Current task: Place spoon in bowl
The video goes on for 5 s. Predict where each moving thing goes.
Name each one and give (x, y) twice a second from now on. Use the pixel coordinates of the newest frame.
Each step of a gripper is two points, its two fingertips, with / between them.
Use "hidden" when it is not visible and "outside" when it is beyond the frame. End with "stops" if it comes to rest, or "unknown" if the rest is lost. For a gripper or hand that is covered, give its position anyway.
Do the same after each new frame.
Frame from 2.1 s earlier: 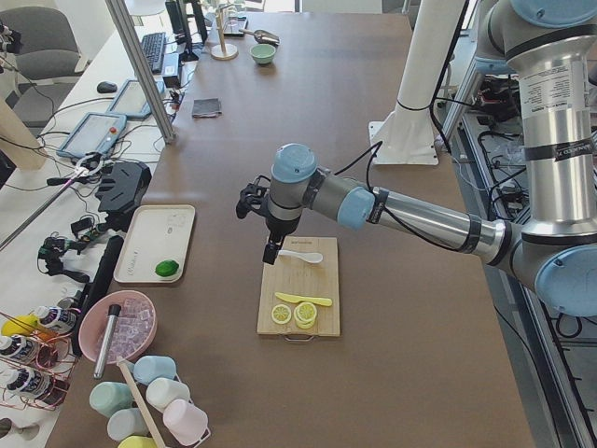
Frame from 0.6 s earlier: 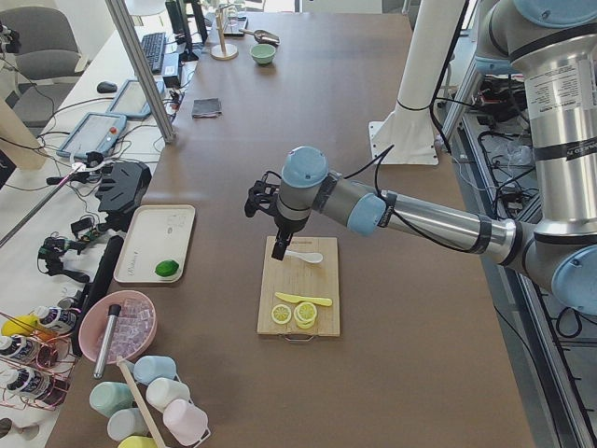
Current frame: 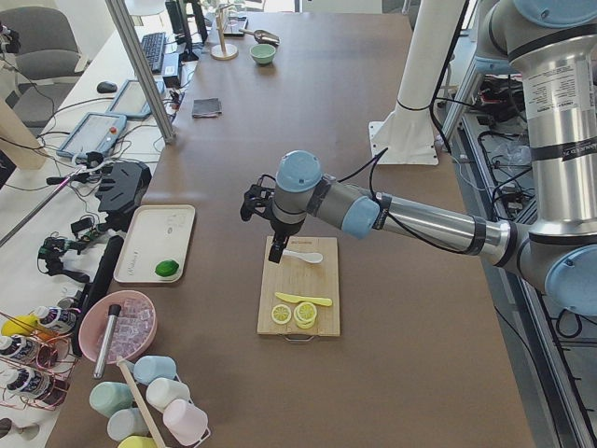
green bowl: (263, 54) (263, 54) (263, 54) (263, 54) (263, 54) (263, 54) (263, 54) (263, 54) (263, 55) (264, 56) (277, 76)
robot's right gripper: (309, 1)/outside (309, 3)/outside (294, 9)/(295, 3) (281, 17)/(283, 11) (271, 32)/(275, 27) (267, 43)/(270, 39) (266, 49)/(270, 44) (267, 51)/(271, 46) (269, 51)/(271, 49) (268, 50)/(268, 49) (272, 65)/(272, 65)

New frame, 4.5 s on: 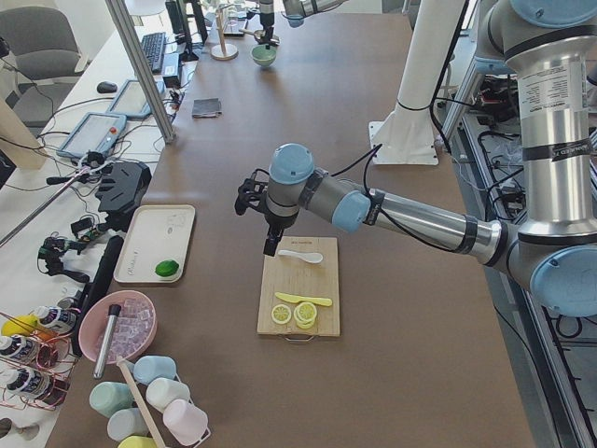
white spoon: (303, 256) (303, 256) (303, 256) (303, 256) (303, 256) (303, 256) (303, 253) (302, 227) (301, 189) (303, 153) (321, 123)
green bowl: (264, 56) (278, 77) (292, 98) (306, 119) (312, 124) (318, 129) (321, 133) stops
robot's left gripper: (271, 253)/(280, 225) (285, 263)/(291, 236) (284, 265)/(289, 240) (287, 264)/(293, 242) (290, 262)/(295, 243) (293, 260)/(297, 245) (294, 257)/(296, 252) (292, 240)/(294, 236) (289, 183)/(290, 180) (306, 136)/(306, 133) (314, 127)/(314, 124)
robot's right gripper: (268, 50)/(268, 49) (273, 67)/(273, 67) (296, 95)/(296, 95) (313, 113)/(313, 113) (322, 120)/(322, 120) (325, 123)/(325, 122) (327, 124)/(327, 124) (323, 123)/(327, 119) (314, 91)/(321, 84) (304, 68)/(310, 61) (301, 58)/(306, 50)

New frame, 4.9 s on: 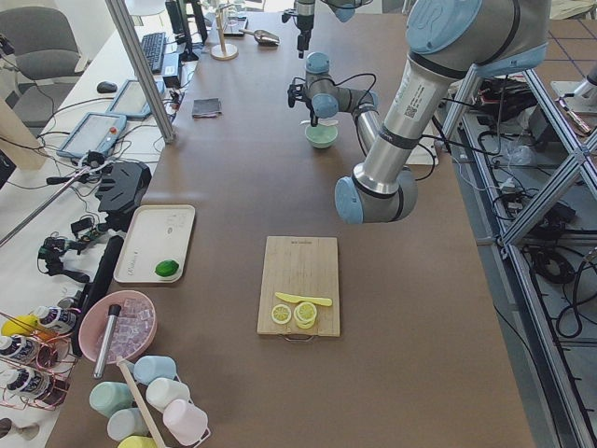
white spoon: (321, 122) (318, 128) (316, 133) hidden hidden hidden hidden (314, 135) stops
robot's left gripper: (314, 127)/(314, 124) (312, 126)/(313, 123) (312, 129)/(313, 120) (309, 133)/(311, 118) (289, 156)/(296, 139) (261, 196)/(275, 179) (254, 255)/(271, 233) (274, 299)/(290, 273) (279, 309)/(293, 280) (279, 315)/(293, 286) (284, 321)/(297, 291)
robot's right gripper: (301, 58)/(306, 50) (302, 54)/(306, 46) (303, 50)/(307, 41) (303, 48)/(306, 40) (297, 40)/(299, 32) (295, 25)/(296, 18) (296, 17)/(296, 10) (297, 13)/(297, 6) stops

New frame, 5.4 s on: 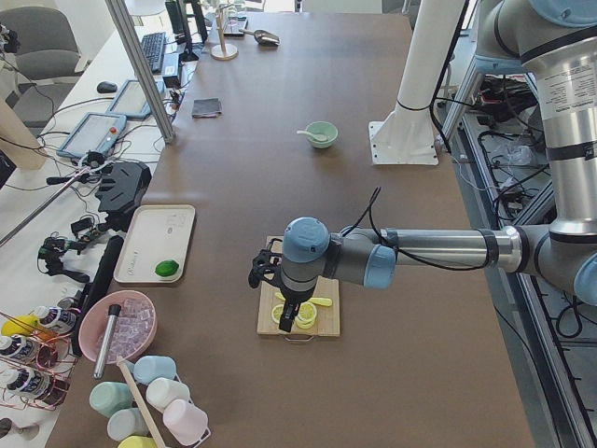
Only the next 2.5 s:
robot's left gripper: (287, 325)/(299, 294) (288, 321)/(300, 290) (289, 323)/(300, 291) (290, 325)/(300, 292) (293, 331)/(301, 297) (295, 338)/(302, 304)

